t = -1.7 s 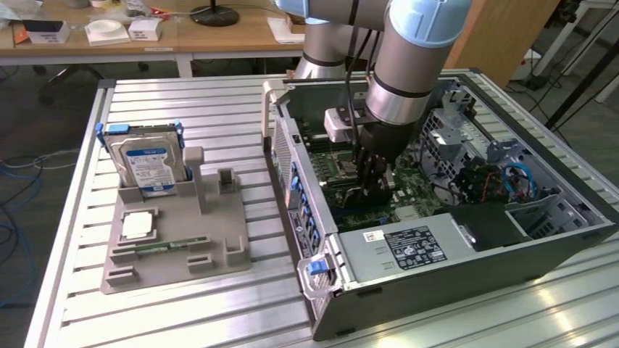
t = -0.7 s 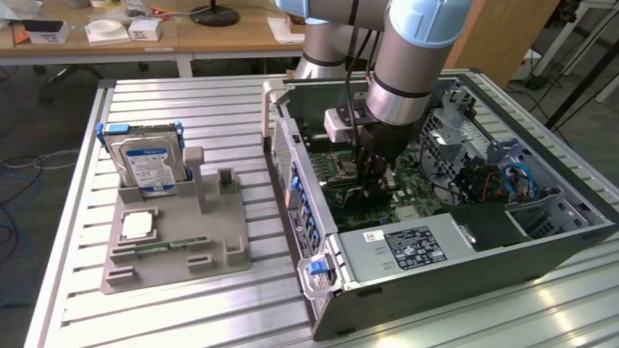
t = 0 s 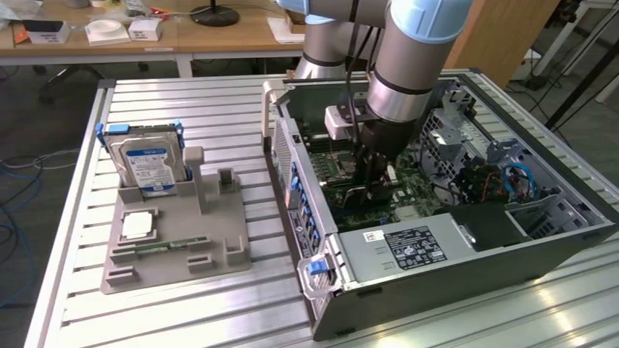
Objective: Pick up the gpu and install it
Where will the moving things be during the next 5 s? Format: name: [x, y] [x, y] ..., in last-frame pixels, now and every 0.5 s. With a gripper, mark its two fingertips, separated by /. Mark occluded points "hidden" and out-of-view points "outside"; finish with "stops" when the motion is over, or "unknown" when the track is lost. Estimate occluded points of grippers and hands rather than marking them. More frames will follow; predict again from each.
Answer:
gripper: [358, 185]/[366, 203] [360, 179]/[369, 197] [361, 175]/[370, 194] [361, 175]/[369, 193] [362, 180]/[366, 189] stops

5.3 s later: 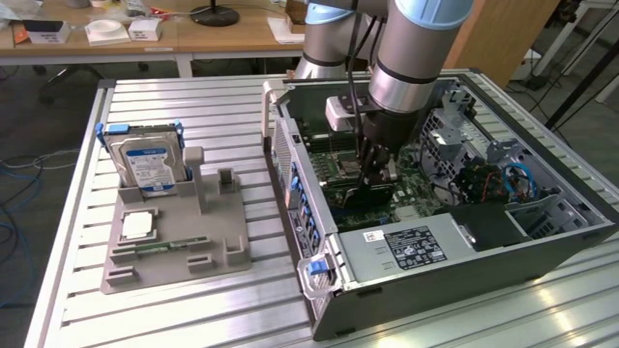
gripper: [363, 188]/[363, 188] [363, 188]/[363, 189] [362, 189]/[363, 189] [362, 190]/[362, 190] [362, 190]/[362, 191] [361, 189]/[361, 189] [362, 186]/[362, 187] [362, 184]/[363, 184] [363, 181]/[363, 181] [361, 181]/[362, 182] [352, 182]/[352, 183]

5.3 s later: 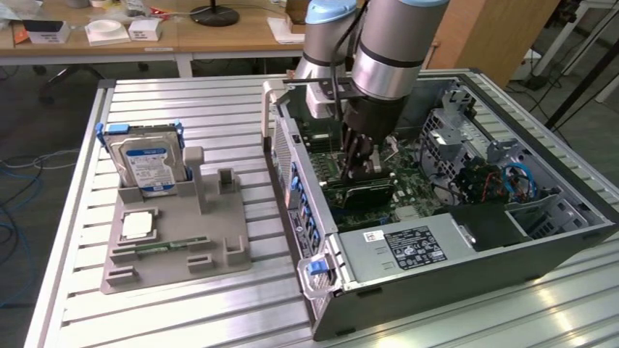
gripper: [348, 182]/[348, 183] [346, 182]/[346, 183] [346, 182]/[346, 183] [346, 182]/[346, 183] [346, 182]/[346, 182] [343, 182]/[343, 183] [338, 183]/[338, 183] [336, 183]/[336, 183] [335, 180]/[335, 180] [328, 181]/[328, 181] [325, 184]/[325, 184]

